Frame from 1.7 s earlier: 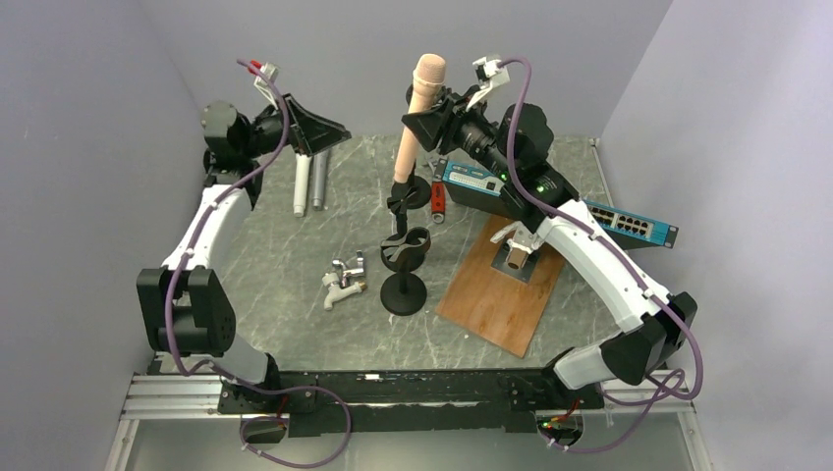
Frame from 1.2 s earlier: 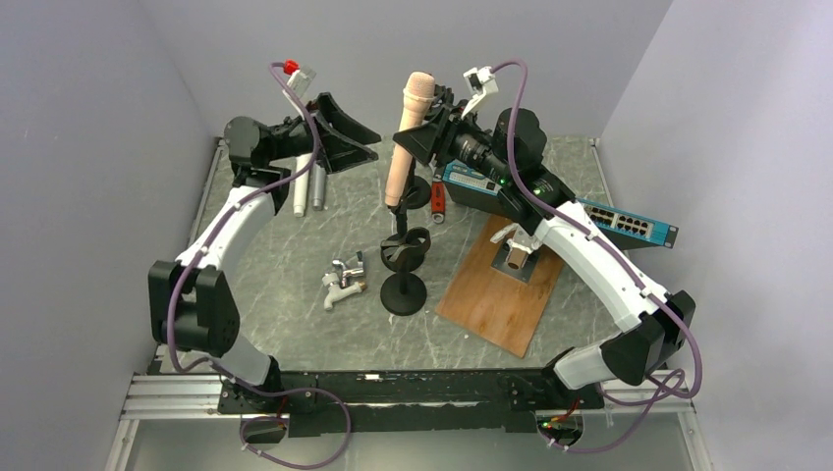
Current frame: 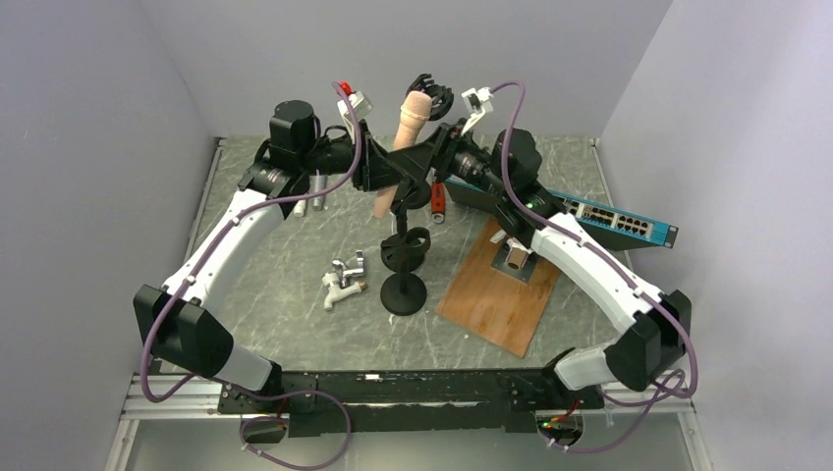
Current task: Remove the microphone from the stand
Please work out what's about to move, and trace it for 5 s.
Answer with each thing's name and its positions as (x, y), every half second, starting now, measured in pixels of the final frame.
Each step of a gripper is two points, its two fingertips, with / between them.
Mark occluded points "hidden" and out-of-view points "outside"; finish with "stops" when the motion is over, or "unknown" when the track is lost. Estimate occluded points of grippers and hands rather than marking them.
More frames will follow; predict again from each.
peach-colored microphone: (401, 152) (361, 153) (312, 159) (275, 179) (275, 194) (283, 196) (285, 197) stops
robot's left gripper: (404, 168)/(408, 176) (381, 152)/(390, 158) (300, 172)/(312, 172) (265, 193)/(277, 191) (277, 208)/(287, 205) (284, 209)/(293, 205) (283, 210)/(295, 206) (280, 210)/(298, 204) (272, 189)/(292, 183) (336, 175)/(353, 173) (367, 150)/(388, 155)
robot's right gripper: (388, 154)/(405, 149) (448, 155)/(481, 139) (516, 160)/(564, 147) (526, 161)/(577, 150) (500, 164)/(547, 148) (489, 165)/(534, 148) (488, 166)/(533, 148) (480, 164)/(523, 147) (455, 149)/(498, 135) (421, 156)/(458, 143) (454, 164)/(490, 145)

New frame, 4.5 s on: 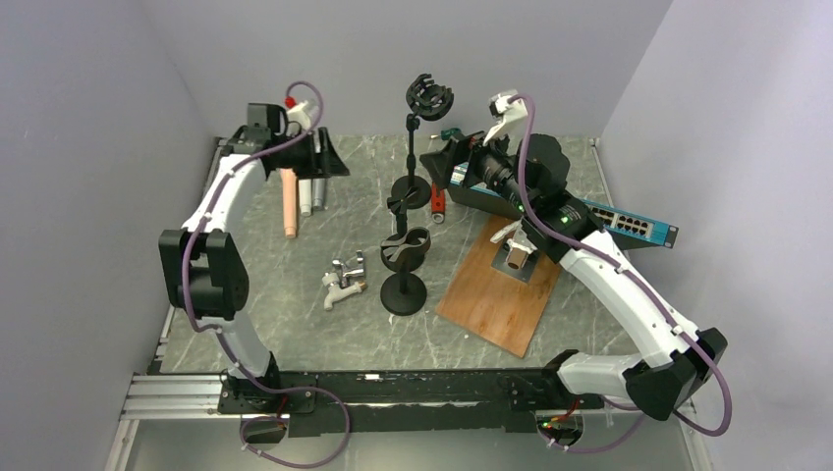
black microphone stand with shock mount: (418, 146) (418, 146) (418, 146) (418, 145) (419, 145) (408, 153) (371, 171) (352, 179) stops
robot's left gripper: (330, 174)/(347, 171) (362, 151)/(383, 155) (396, 140)/(413, 149) (414, 142)/(422, 147) (416, 132)/(422, 135) (405, 145)/(405, 145) (358, 166)/(358, 167) (331, 173)/(360, 180) (318, 163)/(342, 167) (325, 152)/(334, 149) (329, 153)/(337, 148)
robot's right gripper: (423, 155)/(459, 142) (449, 164)/(485, 146) (473, 159)/(514, 138) (478, 168)/(519, 146) (483, 170)/(524, 148) (484, 171)/(524, 149) (462, 173)/(498, 151) (449, 173)/(482, 152) stops

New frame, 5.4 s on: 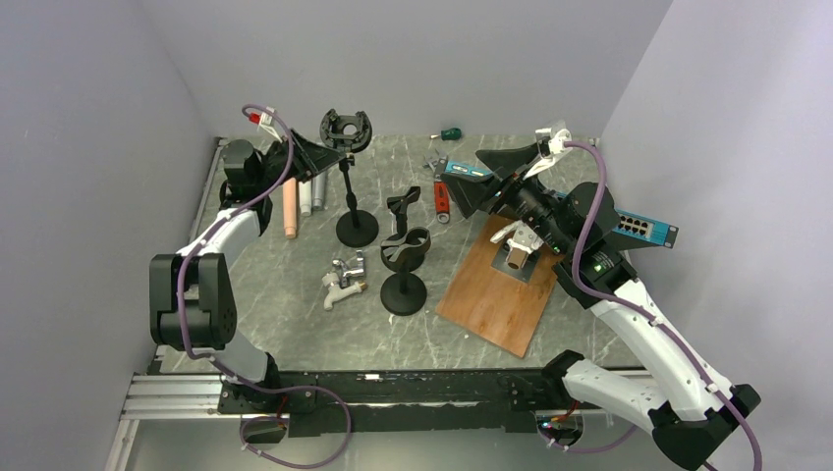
robot's left gripper: (337, 158)/(344, 153) (338, 157)/(344, 153) (340, 160)/(346, 158) (342, 209)/(349, 204) (331, 174)/(348, 172) (335, 152)/(346, 148) (343, 153)/(350, 150) (340, 158)/(348, 155) (345, 178)/(351, 175) (334, 186)/(348, 180) (318, 141)/(340, 144)
robot's right gripper: (444, 171)/(477, 151) (442, 170)/(475, 150) (443, 171)/(477, 150) (448, 170)/(481, 150) (445, 170)/(479, 150) (444, 170)/(478, 150) (444, 170)/(478, 150) (445, 170)/(479, 150) (455, 171)/(489, 150) (457, 173)/(493, 153) (487, 163)/(531, 158)

